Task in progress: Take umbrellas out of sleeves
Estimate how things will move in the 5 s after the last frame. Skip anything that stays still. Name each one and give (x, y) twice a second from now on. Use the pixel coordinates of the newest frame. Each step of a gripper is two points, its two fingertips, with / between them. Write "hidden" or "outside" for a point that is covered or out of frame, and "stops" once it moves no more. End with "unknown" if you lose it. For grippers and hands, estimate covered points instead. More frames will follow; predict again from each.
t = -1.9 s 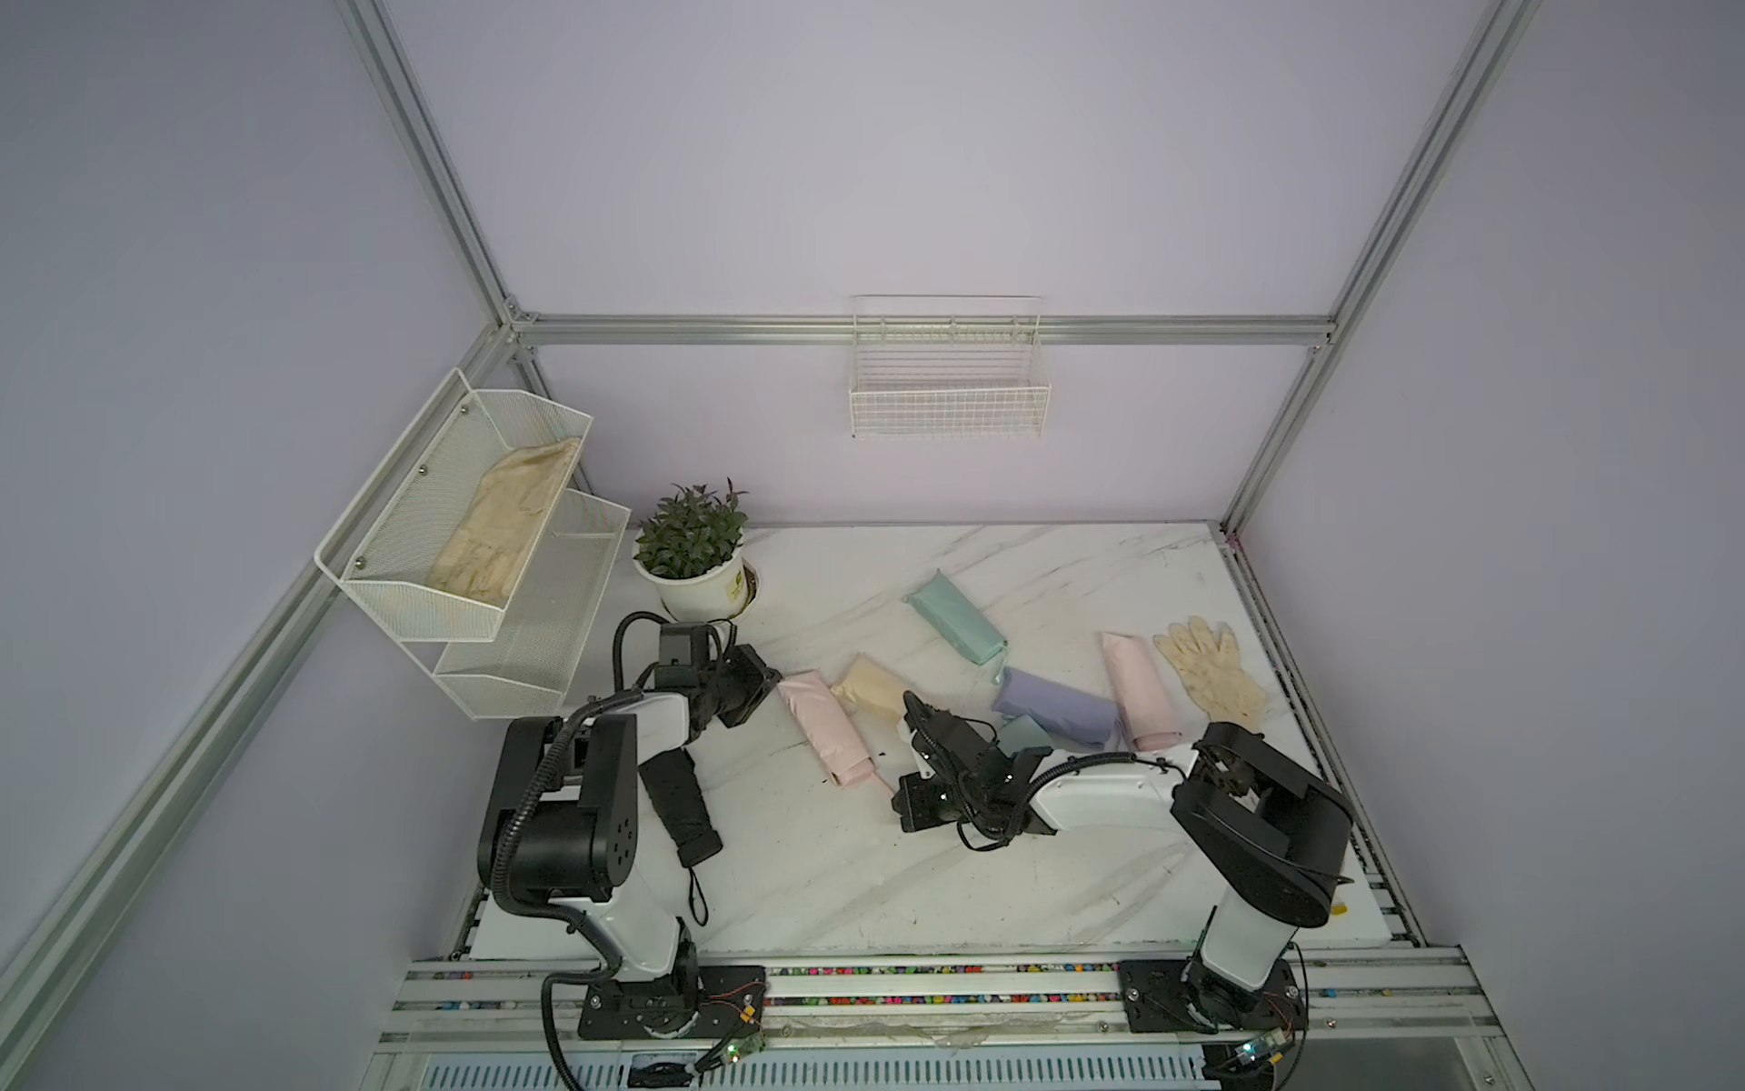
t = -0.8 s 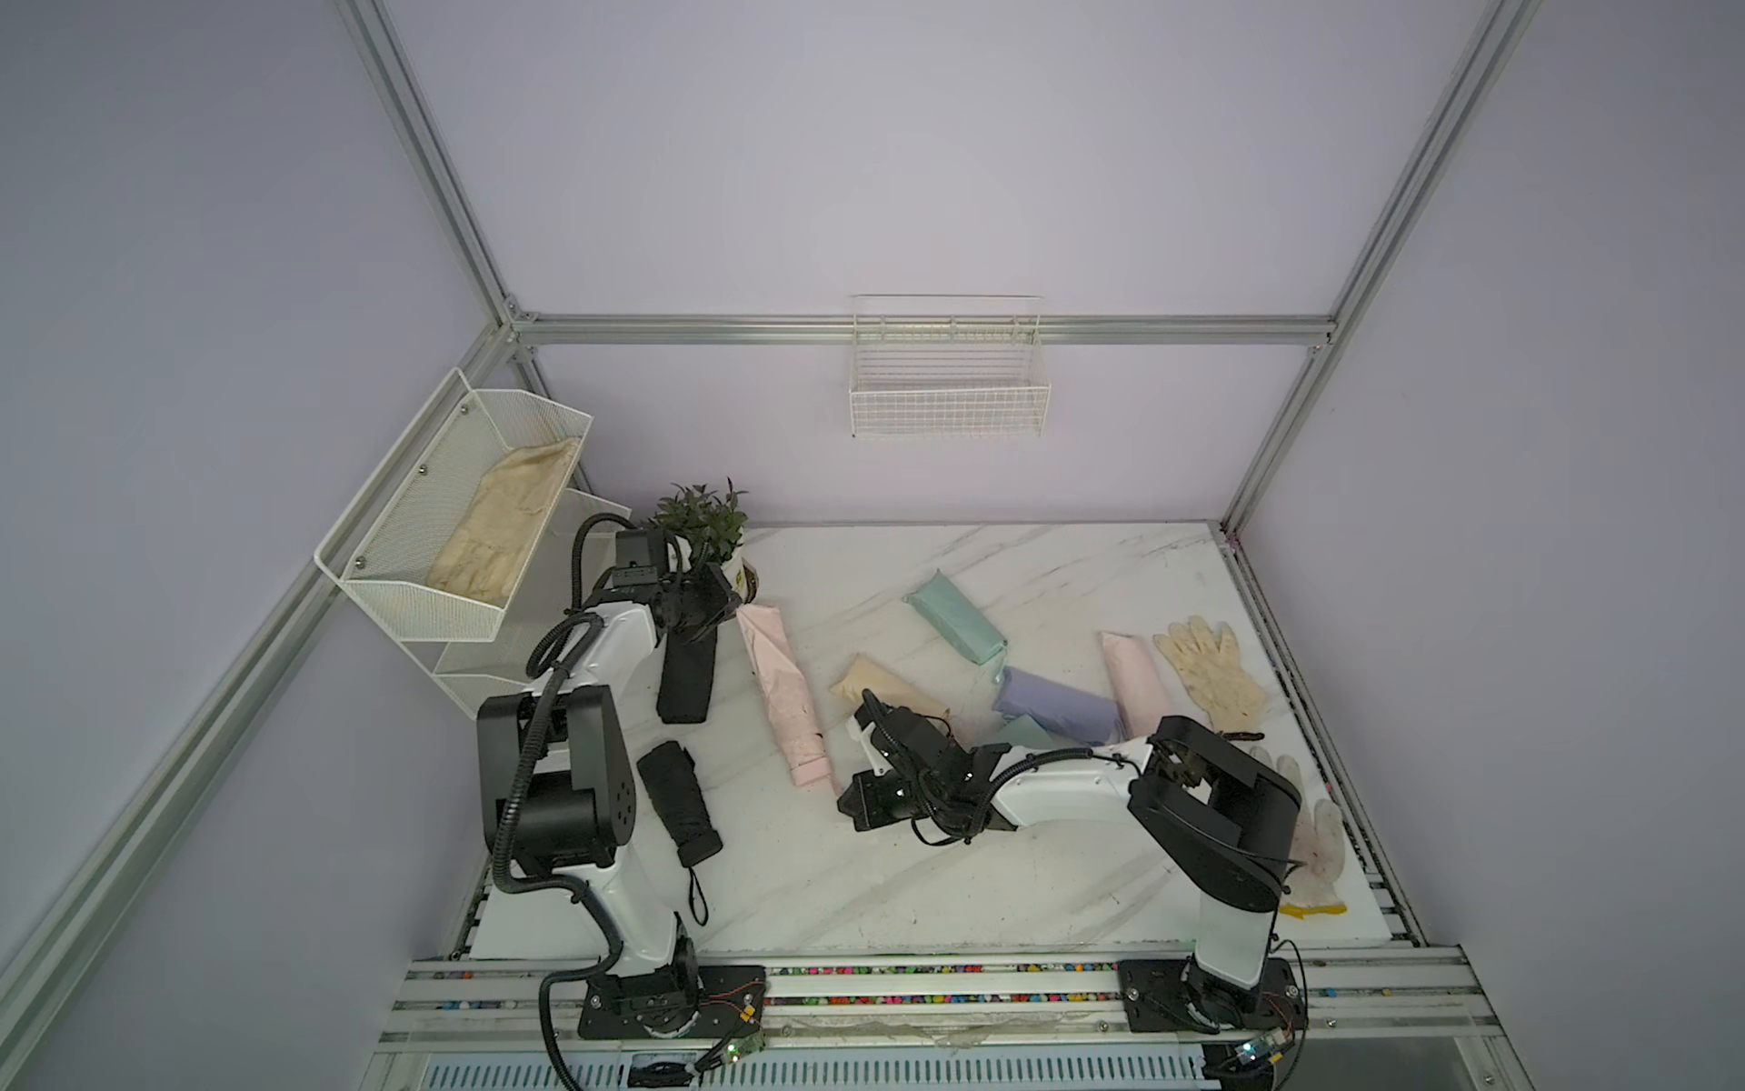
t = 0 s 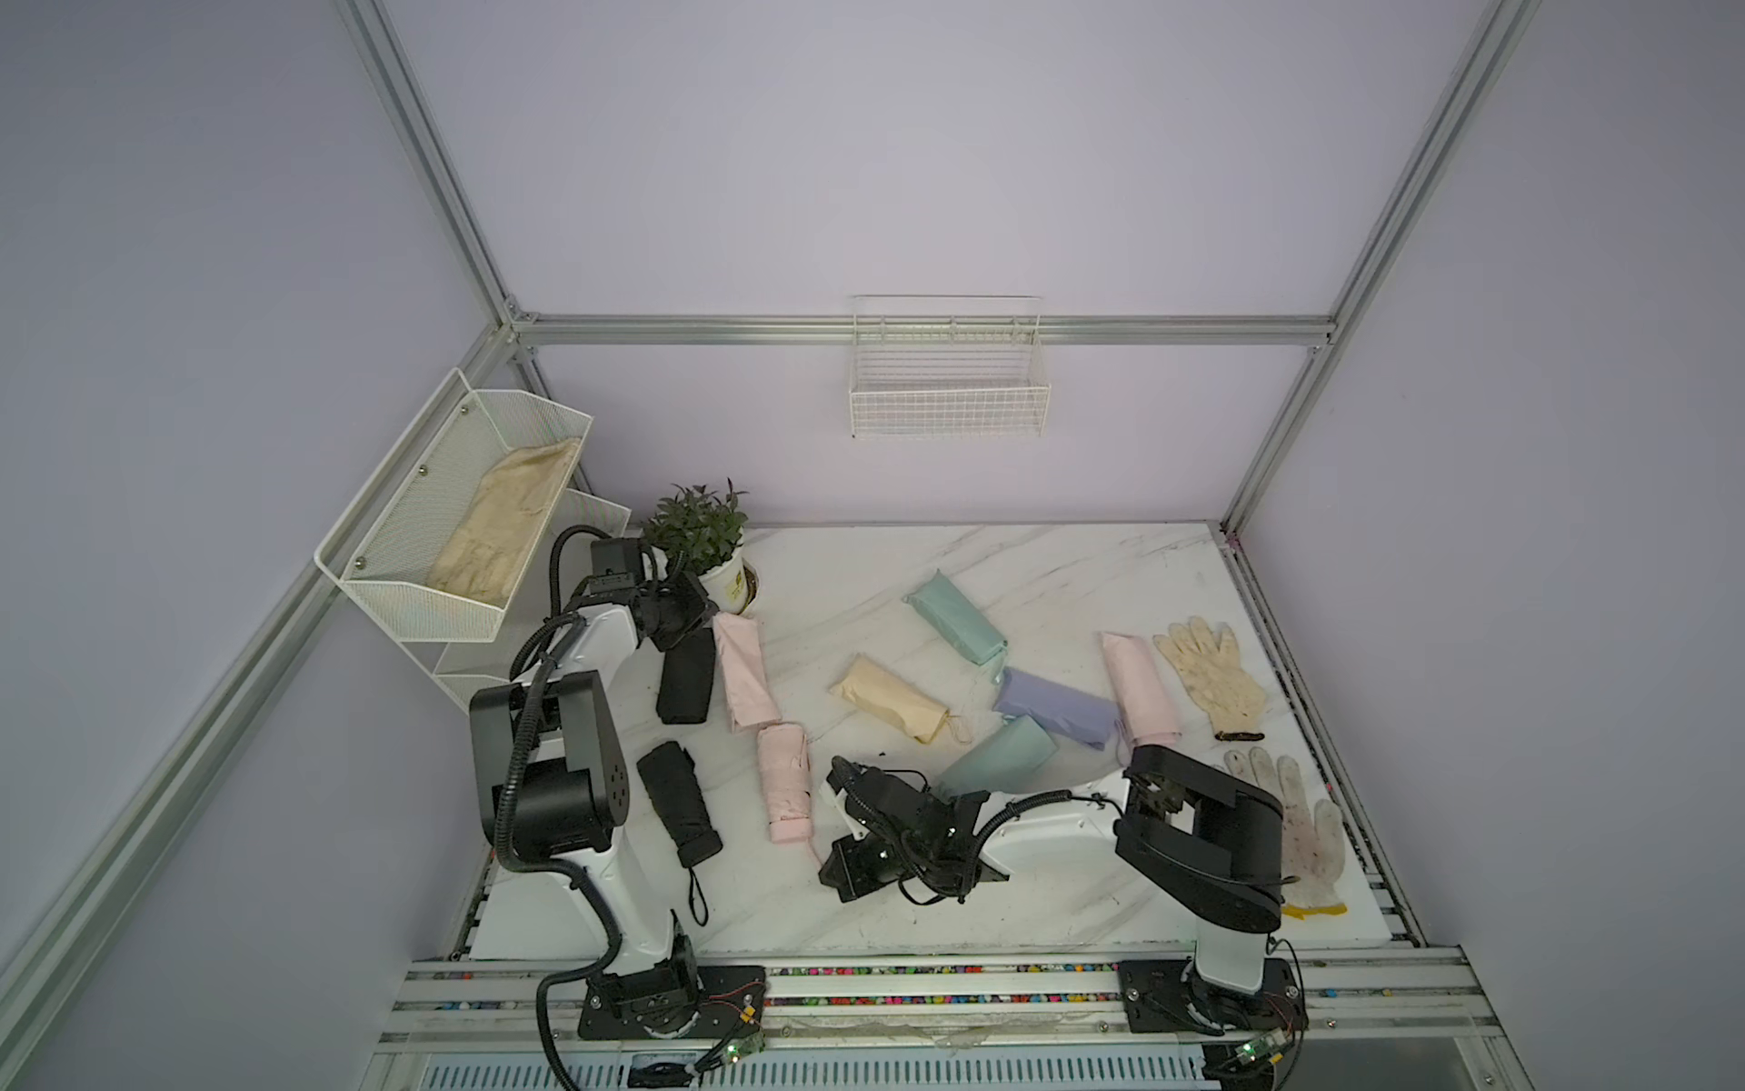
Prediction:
robot's left gripper: (716, 608)/(717, 607) (718, 620)/(741, 593) (724, 613)/(748, 581) (712, 625)/(740, 593) (724, 623)/(755, 595) (728, 607)/(761, 582) (745, 588)/(773, 564) (791, 591)/(818, 570) (822, 625)/(848, 603) (821, 632)/(847, 609) (835, 637)/(863, 617)
robot's right gripper: (822, 879)/(823, 878) (820, 832)/(837, 827) (810, 777)/(834, 774) (791, 786)/(815, 783) (770, 795)/(793, 792) (768, 777)/(792, 775) (767, 770)/(789, 768) (904, 656)/(930, 660) (913, 712)/(937, 715) (875, 750)/(896, 753) (916, 745)/(938, 745)

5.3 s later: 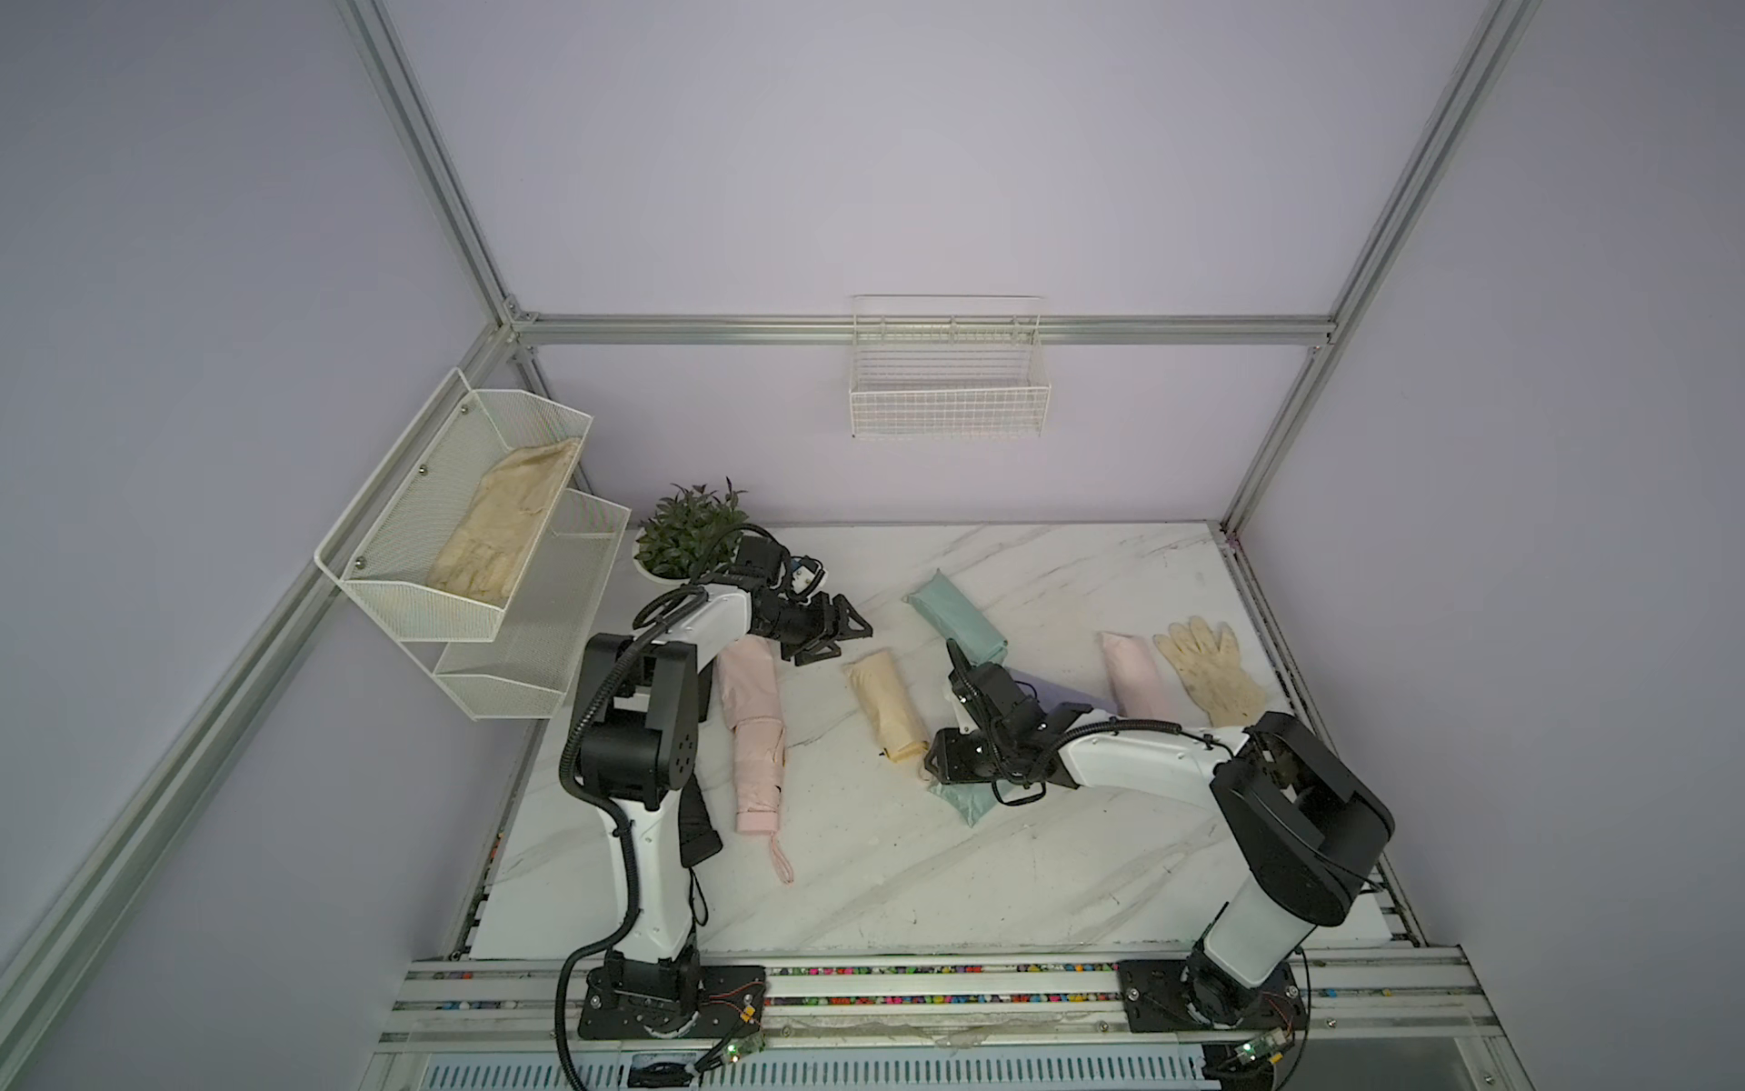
beige umbrella: (889, 709) (889, 709) (892, 709) (893, 711) (894, 716) (894, 717) (894, 718) (894, 720) (884, 722) (856, 739) (855, 740)
beige sleeve: (886, 704) (886, 704) (891, 704) (893, 705) (894, 710) (894, 712) (894, 713) (894, 714) (882, 706) (844, 685) (838, 683)
robot's left gripper: (843, 650)/(872, 632) (856, 664)/(887, 648) (868, 660)/(874, 657) (857, 661)/(858, 661) (840, 651)/(871, 642) (871, 655)/(893, 639) (867, 674)/(888, 658) (881, 668)/(882, 667) (860, 653)/(861, 652) (824, 624)/(825, 624) (811, 624)/(812, 623)
robot's right gripper: (924, 766)/(944, 765) (914, 775)/(923, 774) (919, 777)/(920, 776) (920, 783)/(922, 783) (913, 798)/(914, 798) (913, 798)/(914, 798) (913, 798)/(914, 798) (913, 798)/(914, 798) (899, 812)/(901, 812) (884, 825)/(885, 824) (883, 826)/(884, 826)

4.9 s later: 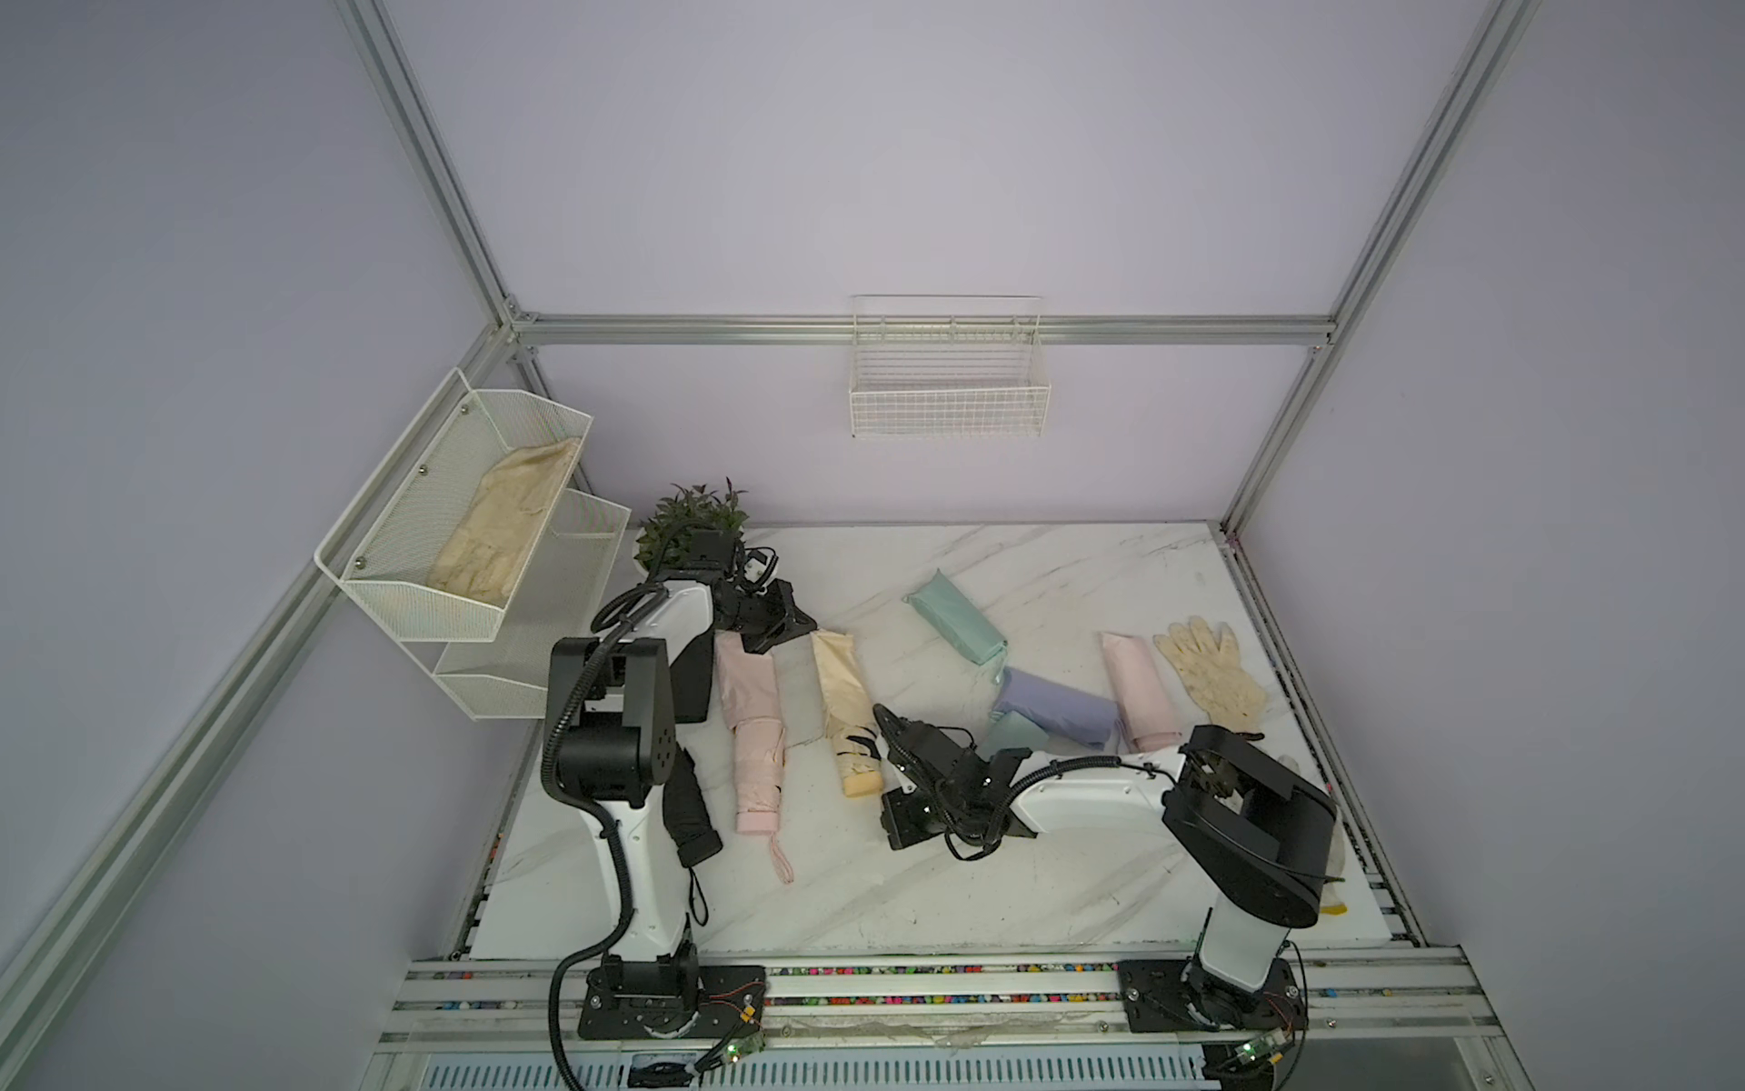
beige umbrella: (856, 739) (853, 745) (851, 758) (853, 758) (853, 758) (835, 760) stops
beige sleeve: (840, 685) (833, 676) (826, 664) stops
robot's left gripper: (815, 626)/(816, 625) (803, 620)/(804, 619) (794, 611)/(795, 610) (784, 616)/(802, 599) (773, 606)/(793, 588) (774, 606)/(793, 588) (774, 610)/(791, 594) (775, 642)/(798, 626) (769, 652)/(797, 640) (775, 657)/(804, 647) (787, 645)/(815, 635)
robot's right gripper: (883, 826)/(884, 825) (881, 830)/(882, 830) (873, 850)/(874, 850) (890, 788)/(912, 782) (880, 751)/(901, 749) (858, 750)/(877, 747) (858, 753)/(878, 749) (875, 743)/(895, 740) stops

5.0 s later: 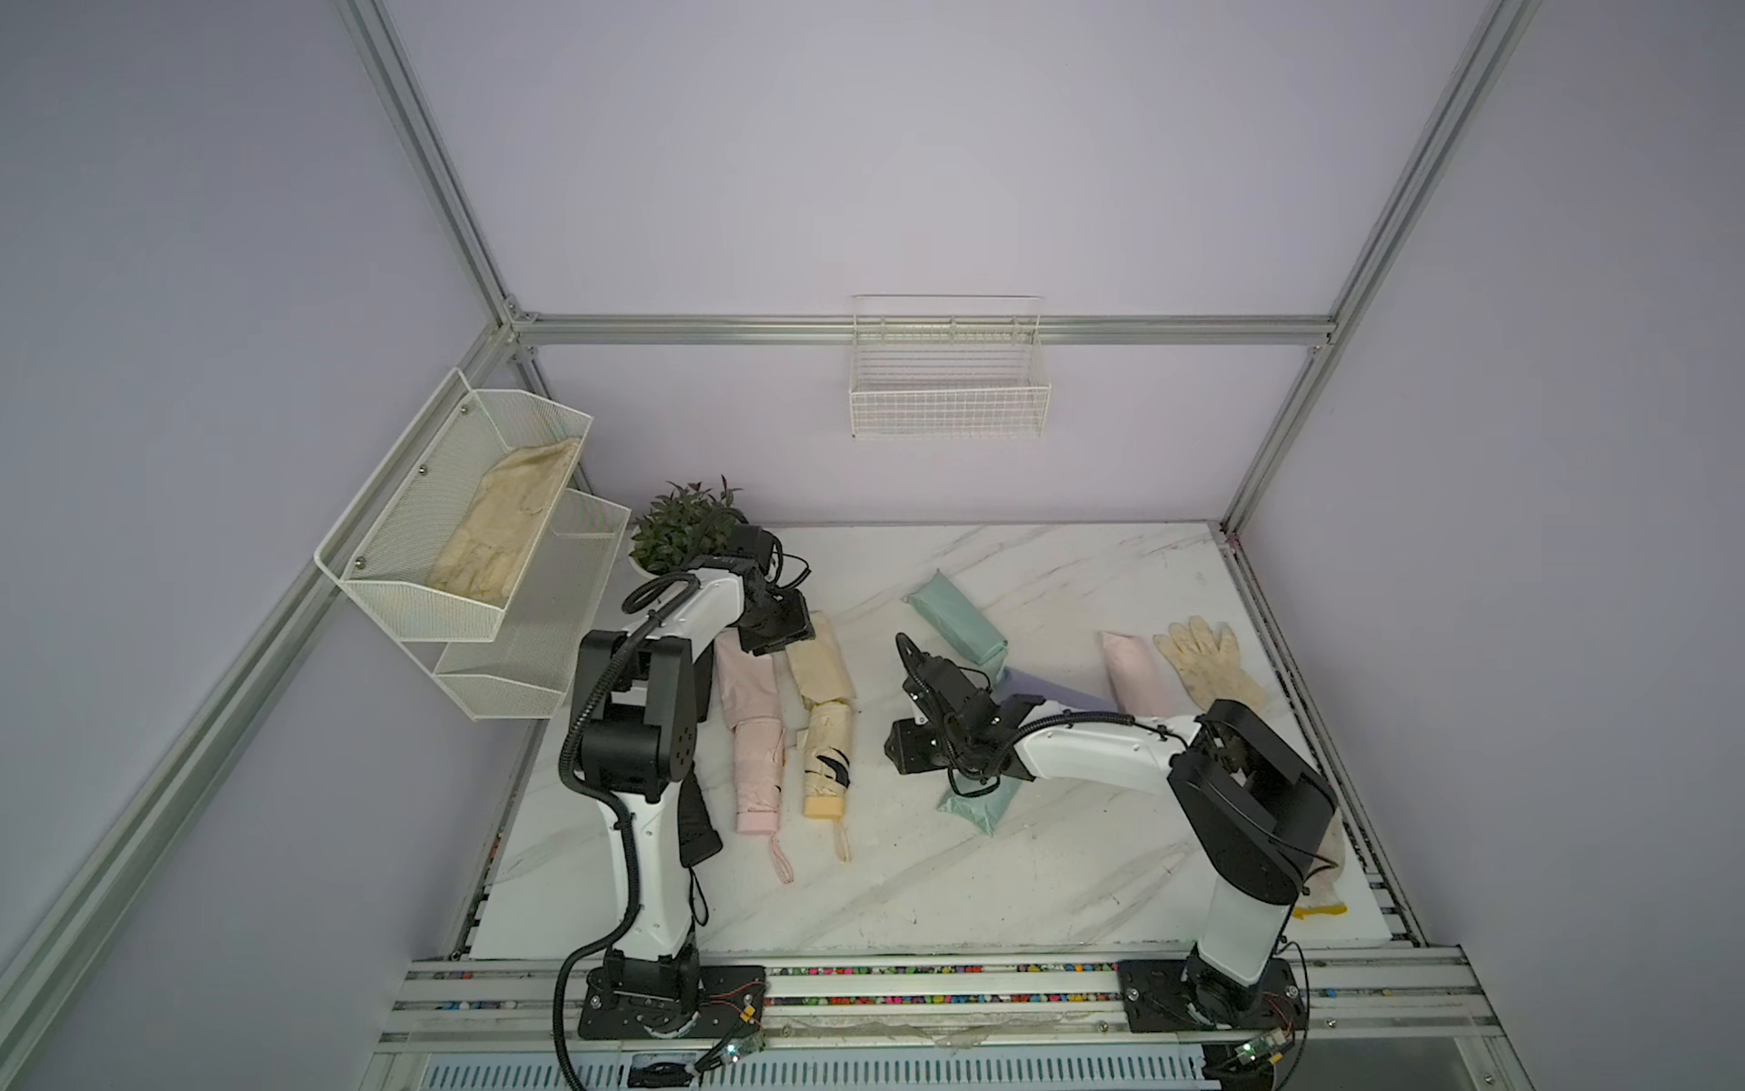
teal sleeved umbrella: (992, 772) (992, 772) (990, 772) (899, 758) (898, 758) (901, 758) (905, 759) (905, 765) (902, 787) (900, 805) (900, 805)
robot's left gripper: (787, 645)/(815, 635) (767, 606)/(811, 594) (787, 602)/(828, 590) stops
robot's right gripper: (885, 750)/(906, 747) (958, 740)/(990, 742) (976, 771)/(1022, 783) (868, 730)/(909, 735) (875, 699)/(920, 697) (908, 734)/(950, 732) (938, 774)/(981, 772) (893, 729)/(936, 727) (914, 783)/(955, 781) (882, 821)/(934, 806) (883, 812)/(924, 800)

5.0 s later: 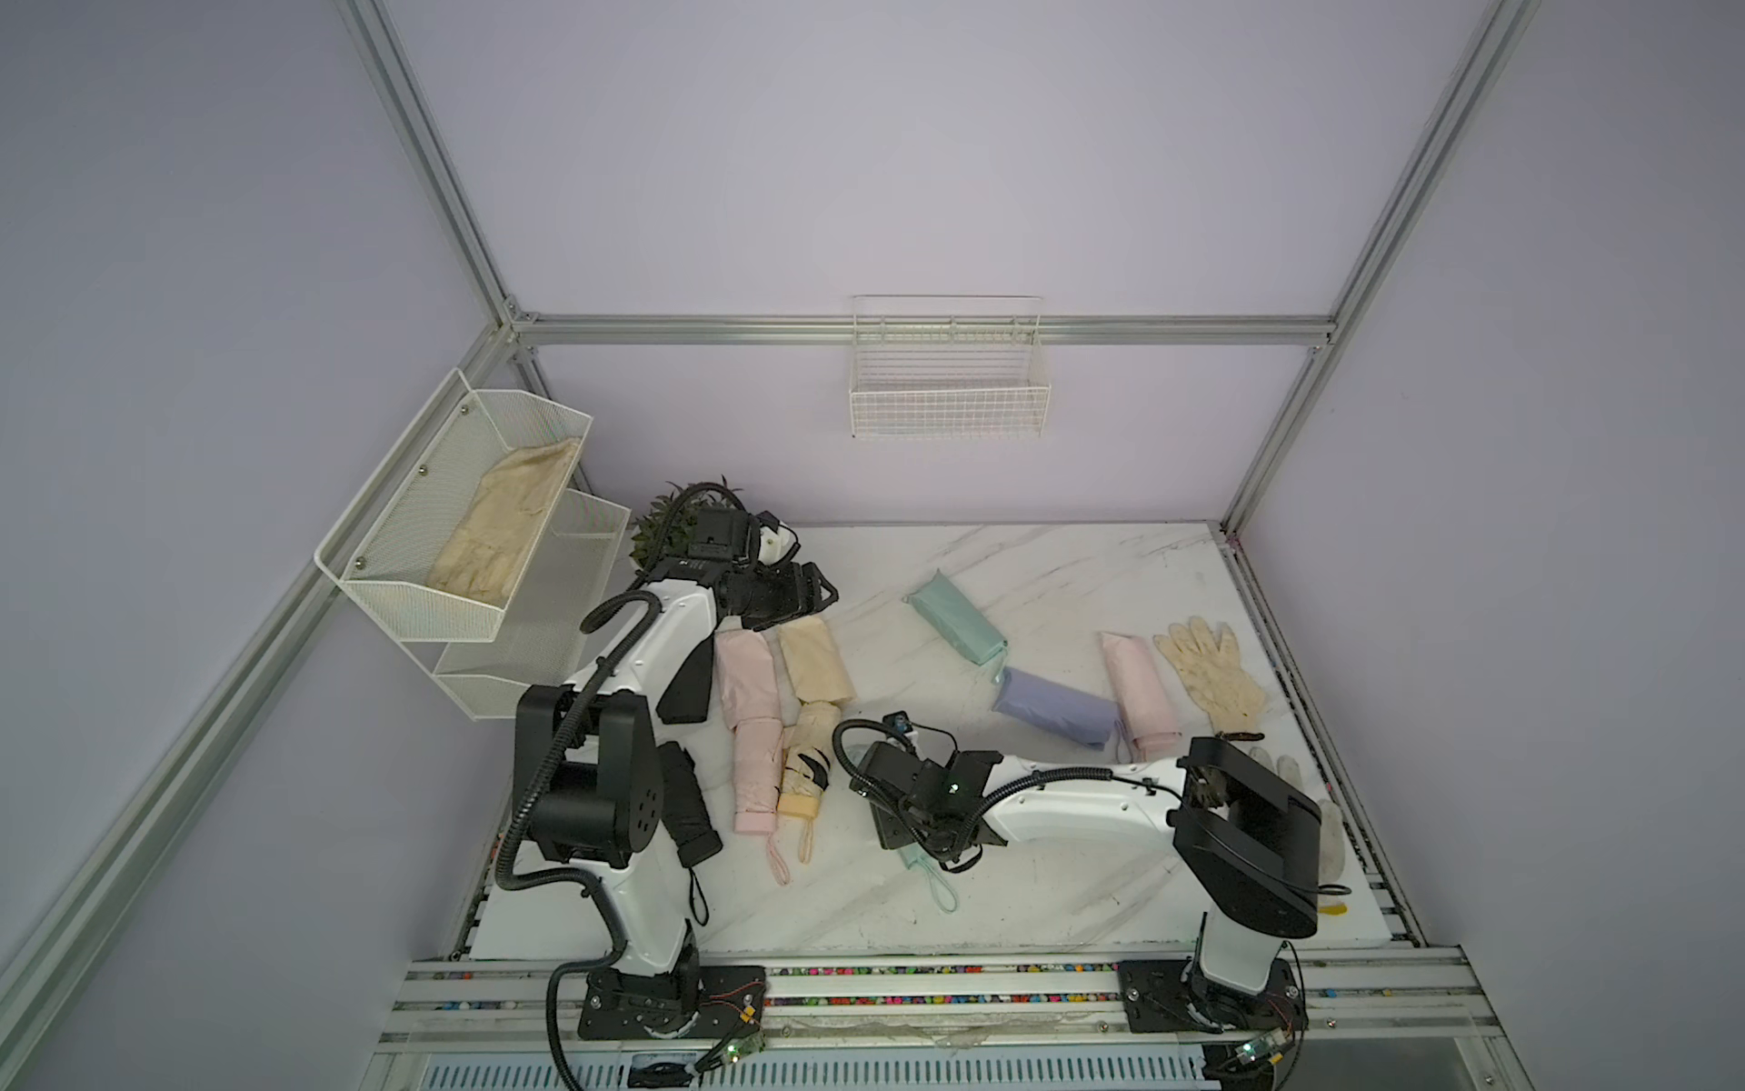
teal sleeved umbrella: (900, 805) (935, 720) stops
robot's left gripper: (799, 609)/(838, 596) (801, 609)/(838, 596) (839, 645)/(874, 633) (875, 659)/(911, 654) (886, 658)/(922, 653) (890, 656)/(924, 644) (897, 643)/(929, 630) stops
robot's right gripper: (883, 812)/(924, 800) (919, 732)/(951, 728) (949, 747)/(994, 741) (971, 780)/(1015, 770) (971, 787)/(1015, 773) (968, 790)/(1011, 777) (980, 781)/(1023, 768) (992, 770)/(1035, 760) (971, 803)/(1013, 793) (970, 805)/(994, 799) (960, 775)/(985, 770)

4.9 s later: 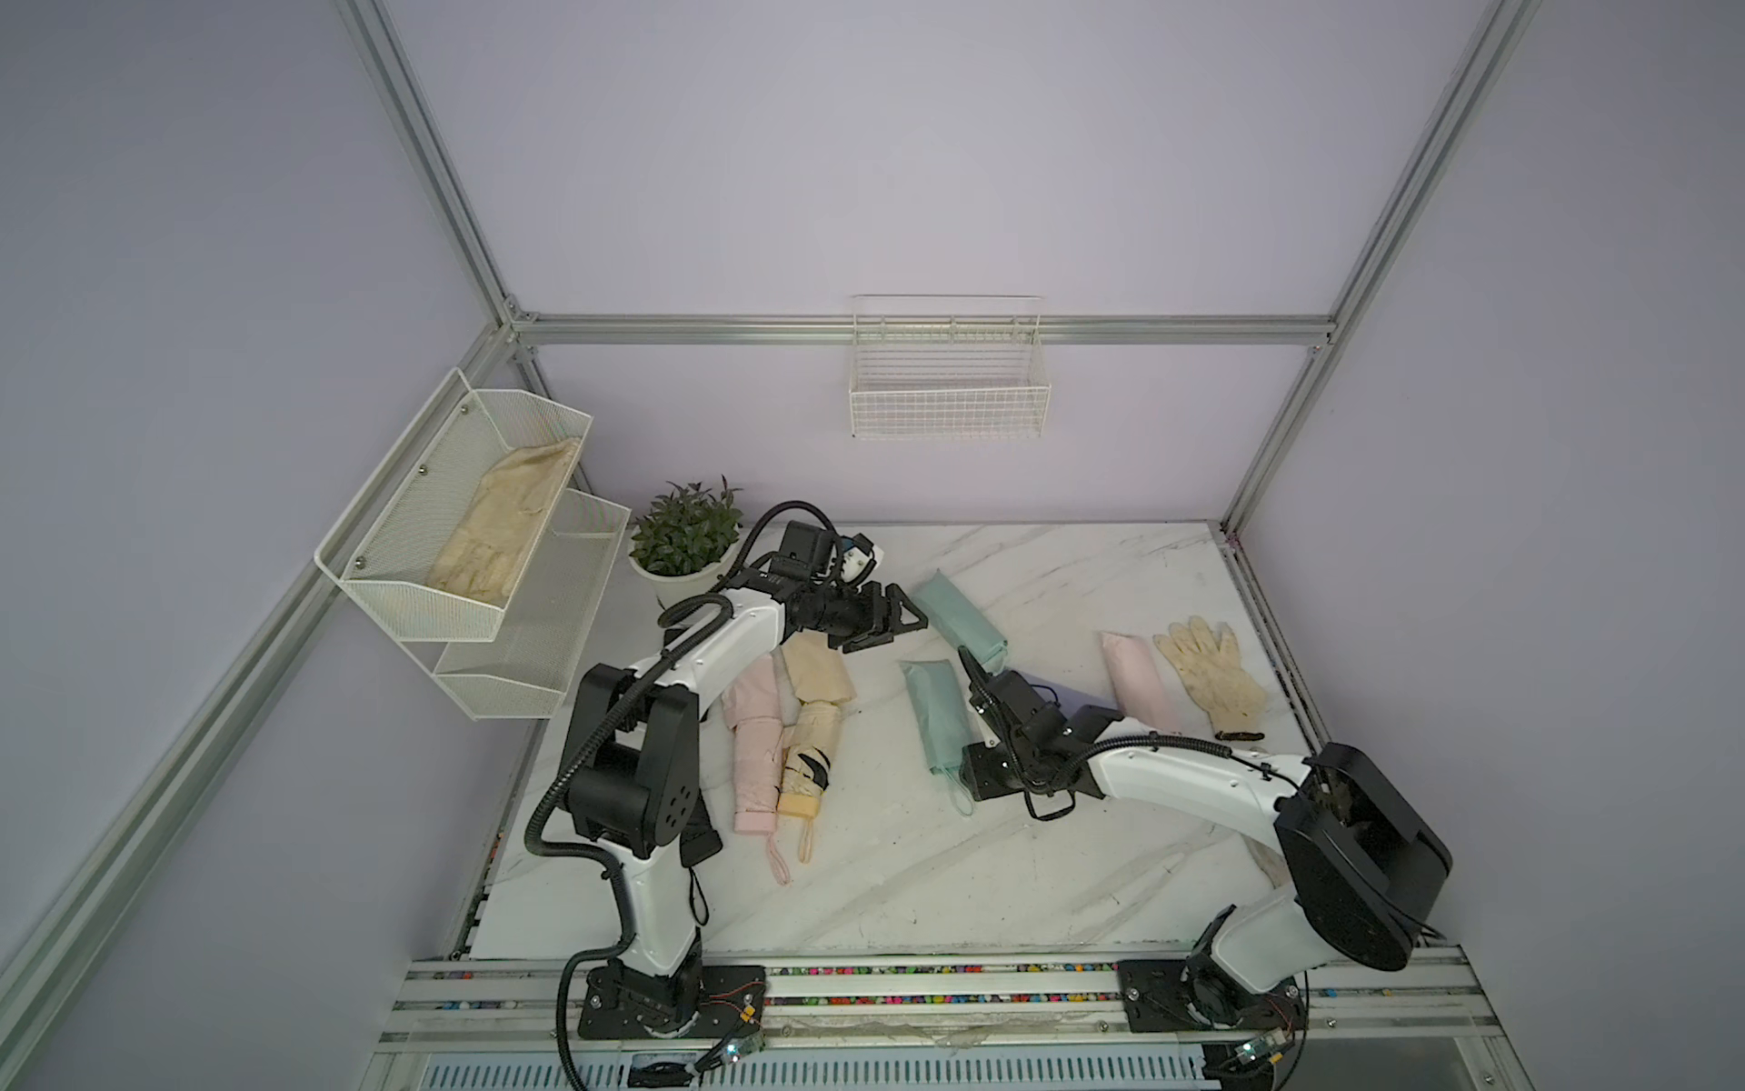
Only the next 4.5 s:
robot's left gripper: (896, 636)/(927, 622) (898, 629)/(928, 616) (899, 629)/(929, 615) (899, 629)/(929, 615) (899, 629)/(930, 615) (900, 636)/(930, 621) (896, 666)/(926, 650) (895, 677)/(921, 661) (892, 679)/(911, 667) (896, 681)/(908, 673)
robot's right gripper: (961, 776)/(987, 771) (949, 800)/(974, 792) (960, 804)/(982, 797) (947, 806)/(976, 797) (962, 798)/(964, 797) (962, 808)/(963, 808) stops

